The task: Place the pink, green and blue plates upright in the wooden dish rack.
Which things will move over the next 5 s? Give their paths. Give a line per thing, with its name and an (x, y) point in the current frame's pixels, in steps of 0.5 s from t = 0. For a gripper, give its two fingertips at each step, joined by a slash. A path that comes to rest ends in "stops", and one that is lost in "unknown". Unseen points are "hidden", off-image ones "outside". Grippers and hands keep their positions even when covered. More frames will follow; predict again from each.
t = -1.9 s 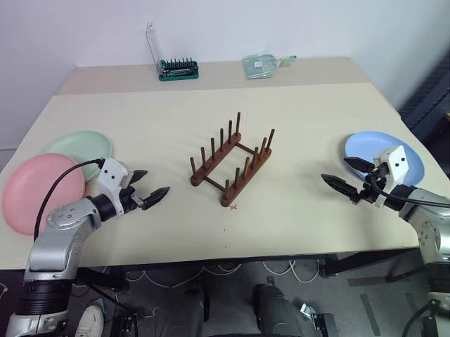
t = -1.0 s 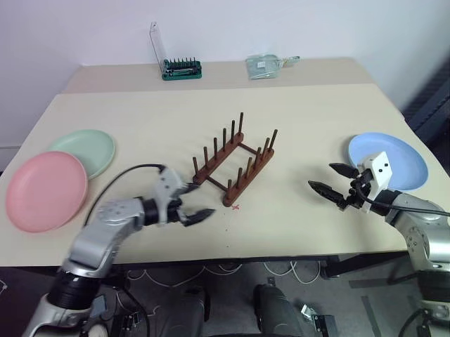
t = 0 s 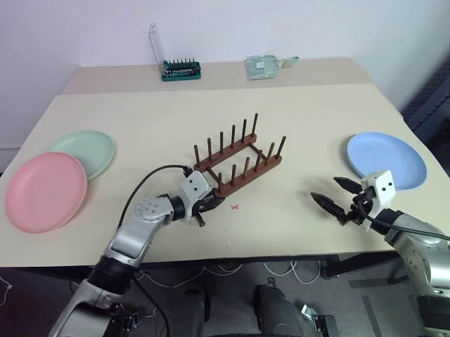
wooden dish rack: (239, 159) (257, 168) (263, 173) (266, 173) (263, 163) (260, 155) (258, 151) stops
left gripper: (217, 190)/(225, 198) (225, 190)/(231, 204) (210, 194)/(218, 219) (218, 202)/(225, 215) (225, 188)/(232, 197) (218, 179)/(225, 187) (209, 179)/(217, 187) (136, 187)/(156, 199) (8, 169)/(38, 167) (11, 201)/(7, 213) (17, 207)/(13, 214)
right gripper: (333, 178)/(311, 192) (330, 186)/(307, 201) (326, 193)/(306, 207) (309, 199)/(303, 205) (298, 182)/(297, 185) (292, 174)/(290, 177) (289, 175)/(287, 178) (285, 177)/(284, 180) (278, 178)/(276, 181) (275, 180)/(274, 183) (276, 183)/(275, 186)

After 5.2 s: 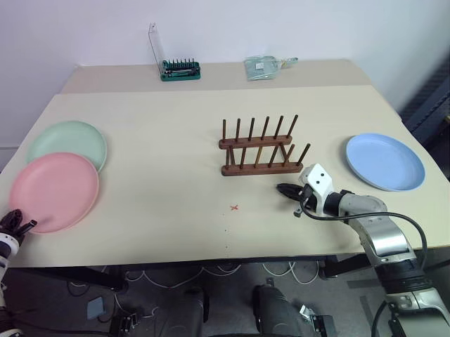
pink plate: (54, 192) (120, 116) (223, 89) (250, 81) (275, 67) (300, 54) (302, 88) (305, 104) (307, 118) (306, 124) (306, 124)
left gripper: (19, 210)/(15, 214) (73, 116)/(74, 123) (179, 73)/(180, 80) (180, 91)/(187, 100) (175, 111)/(188, 121) (169, 131)/(190, 143) (186, 178)/(200, 195) (192, 180)/(206, 197) (189, 178)/(205, 193) (134, 160)/(153, 173) (26, 159)/(28, 173)
right gripper: (277, 185)/(276, 187) (266, 155)/(268, 167) (233, 111)/(234, 147) (252, 105)/(252, 132) (276, 93)/(273, 109) (300, 82)/(295, 86) (307, 93)/(303, 95) (311, 99)/(306, 101) (320, 97)/(313, 100) (332, 77)/(312, 90) (243, 97)/(234, 129)

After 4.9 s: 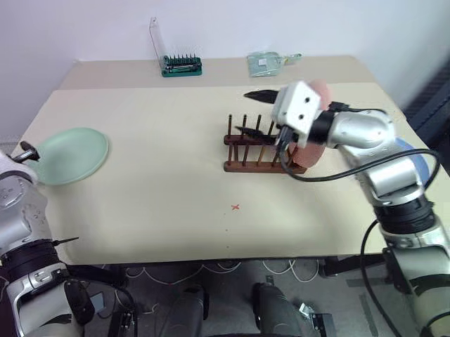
green plate: (69, 157) (73, 159) (108, 140) (185, 84) (222, 68) (223, 67) (229, 67) (229, 75) (236, 65) (248, 77) (260, 89)
left gripper: (25, 156)/(27, 172) (32, 169)/(34, 179) (68, 146)/(69, 153) (140, 73)/(141, 80) (177, 49)/(178, 56) (177, 49)/(178, 56) (182, 48)/(184, 55) (167, 48)/(188, 48) (25, 28)/(70, 20) (88, 83)/(123, 84) (151, 138)/(175, 149)
right gripper: (244, 95)/(235, 127) (239, 106)/(230, 136) (234, 108)/(226, 138) (224, 103)/(220, 132) (221, 102)/(219, 132) (221, 108)/(220, 139) (226, 109)/(223, 140) (224, 121)/(226, 126) (229, 110)/(231, 115) (244, 103)/(243, 107) (259, 96)/(256, 98)

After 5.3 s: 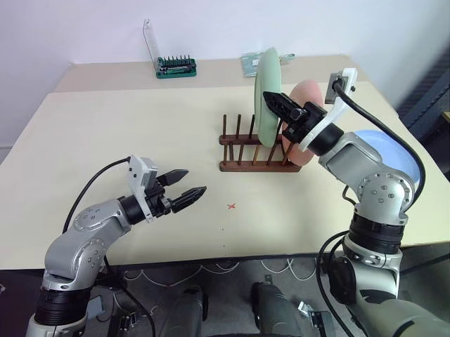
green plate: (268, 97) (270, 115) (270, 122) stops
blue plate: (385, 160) (385, 160) (385, 160) (385, 160) (385, 160) (389, 155) (369, 61) (290, 17) (267, 59) (244, 101) (236, 121)
left gripper: (188, 171)/(207, 187) (193, 173)/(210, 189) (195, 173)/(213, 190) (202, 176)/(219, 195) (215, 186)/(231, 207) (220, 188)/(235, 211) (218, 187)/(234, 209) (216, 186)/(233, 208) (213, 184)/(229, 206) (209, 183)/(226, 203) (208, 184)/(225, 204)
right gripper: (268, 91)/(263, 93) (270, 99)/(265, 100) (275, 96)/(260, 97) (304, 104)/(282, 112) (348, 150)/(332, 164) (366, 165)/(360, 175) (346, 69)/(342, 74) (278, 34)/(272, 38) (260, 61)/(255, 64) (242, 89)/(238, 90) (244, 92)/(226, 92)

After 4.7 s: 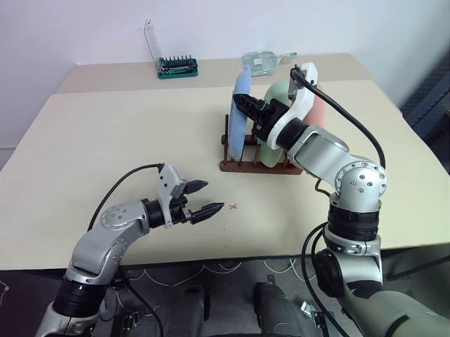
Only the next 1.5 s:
left gripper: (208, 183)/(224, 204) (208, 183)/(225, 203) (198, 179)/(216, 198) (169, 183)/(187, 200)
right gripper: (238, 94)/(233, 95) (263, 85)/(239, 89) (331, 77)/(303, 105) (341, 166)/(321, 186)

